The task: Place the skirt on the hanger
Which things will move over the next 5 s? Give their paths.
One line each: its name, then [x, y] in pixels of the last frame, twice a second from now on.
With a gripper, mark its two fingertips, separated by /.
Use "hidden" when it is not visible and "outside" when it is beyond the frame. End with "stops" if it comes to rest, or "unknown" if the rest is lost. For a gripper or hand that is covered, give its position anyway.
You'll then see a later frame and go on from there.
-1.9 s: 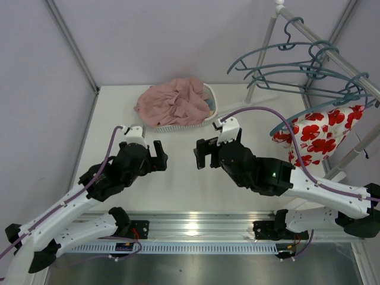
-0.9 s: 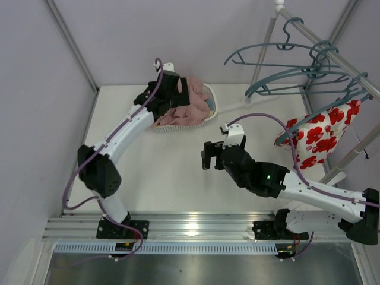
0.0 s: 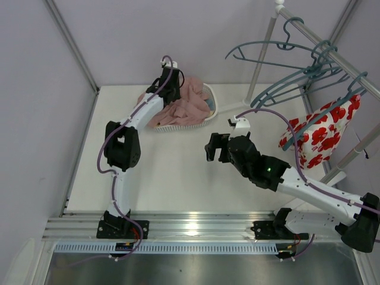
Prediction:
pink skirt: [174, 103] [175, 103] [153, 85] [126, 156] [127, 174] [132, 175] [131, 174] [132, 174] [138, 167] [164, 138] [172, 167]
robot's left gripper: [170, 95]/[176, 95] [169, 92]/[169, 92] [129, 57]/[129, 57] [108, 110]/[108, 110] [115, 130]/[115, 130] [115, 129]/[115, 129] [118, 127]/[118, 127] [118, 127]/[118, 127] [108, 124]/[108, 124] [109, 131]/[109, 131] [126, 148]/[126, 148]
robot's right gripper: [206, 147]/[227, 145] [204, 147]/[225, 146] [189, 128]/[211, 124] [157, 133]/[178, 125] [149, 174]/[168, 167] [163, 161]/[181, 164] [157, 163]/[172, 166] [151, 171]/[160, 174] [163, 152]/[163, 152] [200, 113]/[200, 113] [206, 142]/[206, 142]

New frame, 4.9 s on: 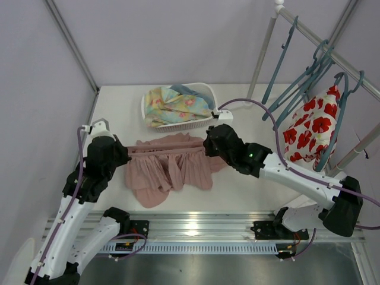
teal hanger: [281, 59] [282, 60] [280, 60] [279, 59] [277, 58] [278, 58] [277, 58] [276, 55] [270, 52] [264, 63] [251, 91]
robot's left gripper: [125, 149]/[125, 149] [130, 155]/[130, 155] stops
robot's right gripper: [206, 142]/[206, 142] [204, 145]/[204, 145] [186, 109]/[209, 105] [214, 55]/[242, 56] [250, 52]/[278, 56] [259, 66]/[277, 70] [267, 67]/[275, 69] [273, 67]/[275, 68] [273, 59]/[275, 59] [268, 71]/[271, 72] [267, 91]/[270, 91]

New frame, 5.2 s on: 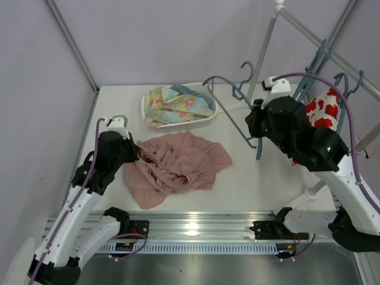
pink skirt: [174, 167] [173, 166] [173, 165] [171, 164] [167, 165] [164, 165] [163, 162] stops
teal hanger: [237, 107] [206, 141] [200, 156] [195, 160] [181, 161] [173, 161] [169, 157] [166, 157] [163, 157] [159, 157] [154, 156]
robot's left gripper: [137, 147]/[137, 147] [147, 139]/[147, 139] [144, 138]/[144, 138] [142, 138]/[142, 138] [141, 142]/[141, 142] [138, 143]/[140, 144] [132, 146]/[146, 148] [138, 144]/[153, 141] [143, 141]/[155, 134] [150, 138]/[156, 133] [151, 135]/[153, 133]
robot's right gripper: [248, 118]/[250, 117] [224, 149]/[225, 147] [219, 169]/[220, 168] [213, 167]/[214, 165] [194, 170]/[195, 168] [187, 170]/[188, 169] [181, 168]/[183, 167] [177, 167]/[179, 166] [174, 168]/[176, 167] [169, 168]/[171, 167] [165, 167]/[166, 166]

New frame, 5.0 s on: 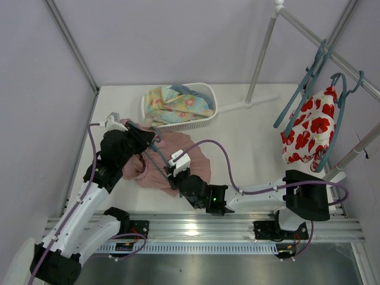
teal hanger: [154, 156] [152, 158] [152, 159] [152, 161] [150, 162] [148, 163] [148, 167] [150, 173] [152, 173] [157, 173] [155, 172]
robot's left gripper: [151, 135]/[153, 133] [149, 138]/[153, 136] [149, 140]/[152, 139] [149, 142]/[152, 140] [149, 142]/[152, 141] [143, 143]/[146, 142] [144, 147]/[147, 145] [151, 156]/[154, 155] [150, 154]/[152, 152] [155, 150]/[155, 148] [151, 151]/[151, 148]
robot's right gripper: [165, 167]/[167, 166] [164, 173]/[169, 169] [182, 148]/[191, 147] [159, 158]/[171, 155] [147, 159]/[158, 155] [142, 159]/[153, 155] [146, 157]/[146, 157] [156, 153]/[156, 153] [167, 153]/[167, 153] [170, 151]/[170, 151] [175, 146]/[175, 146]

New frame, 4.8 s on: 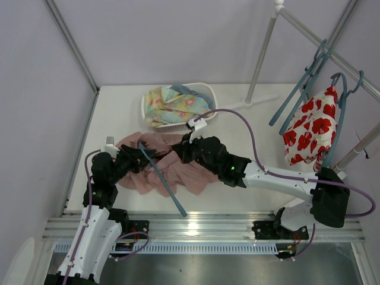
pink skirt: [166, 164] [169, 165] [170, 162] [169, 161] [166, 162] [161, 166] [160, 168] [153, 170] [152, 171] [148, 172] [140, 168]
teal hanger: [159, 174] [148, 167] [146, 162] [145, 157] [142, 153] [139, 149] [139, 149] [137, 149] [138, 148] [135, 148] [126, 148]
robot's left gripper: [154, 153]/[155, 150] [139, 144]/[139, 141] [137, 137]/[136, 135] [135, 133]/[133, 130] [130, 133]/[129, 130] [126, 128]/[125, 126] [124, 133]/[123, 130] [117, 135]/[117, 132] [119, 133]/[118, 130] [112, 133]/[112, 130] [106, 134]/[106, 131]
robot's right gripper: [173, 146]/[173, 146] [183, 152]/[183, 152] [187, 164]/[187, 164] [184, 167]/[184, 167] [184, 164]/[184, 164] [181, 171]/[181, 171] [181, 172]/[181, 172] [182, 172]/[182, 172] [179, 176]/[179, 176] [182, 173]/[182, 173] [166, 165]/[166, 165]

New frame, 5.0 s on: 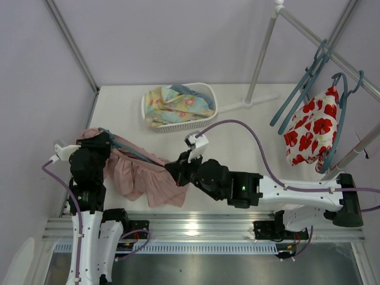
pink skirt: [141, 168] [135, 166] [132, 168] [134, 156] [136, 163] [139, 168] [140, 168] [143, 168] [143, 165] [144, 161] [137, 161]
teal hanger: [126, 148] [118, 147] [116, 146] [121, 142] [124, 151] [128, 158] [128, 159] [129, 158] [127, 144] [123, 137] [122, 132]
robot's left gripper: [106, 134]/[106, 131] [103, 134]/[103, 132] [105, 135]/[105, 133] [113, 121]/[114, 119] [121, 129]/[123, 127] [126, 136]/[128, 134] [128, 138]/[129, 137] [129, 137]/[130, 136] [124, 127]/[125, 125] [116, 123]/[116, 121] [109, 121]/[109, 118]
robot's right gripper: [166, 165]/[166, 165] [147, 160]/[147, 160] [138, 159]/[138, 159] [149, 159]/[169, 145] [154, 139]/[171, 126] [132, 147]/[143, 137] [132, 132]/[132, 132] [131, 125]/[134, 124] [152, 141]/[161, 133] [149, 163]/[160, 151] [163, 166]/[165, 163]

